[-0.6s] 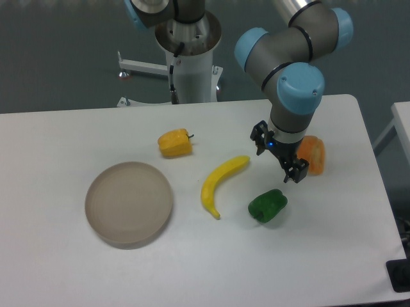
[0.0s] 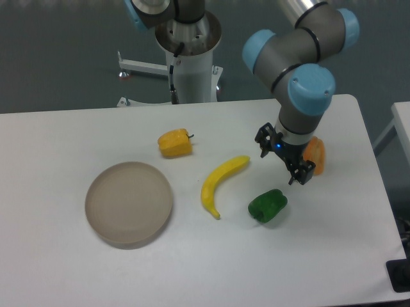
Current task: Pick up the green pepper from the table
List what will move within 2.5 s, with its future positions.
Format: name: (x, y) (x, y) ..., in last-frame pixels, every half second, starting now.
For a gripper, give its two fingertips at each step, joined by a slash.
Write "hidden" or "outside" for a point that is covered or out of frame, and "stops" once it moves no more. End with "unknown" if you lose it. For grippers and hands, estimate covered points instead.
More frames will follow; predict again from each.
green pepper: (267, 205) (267, 205) (267, 205) (266, 203) (267, 195) (274, 182)
gripper: (290, 180)/(264, 155) (292, 197)/(265, 174) (289, 207)/(263, 185) (279, 209)/(258, 191) (273, 197)/(266, 192) (284, 181)/(277, 176)

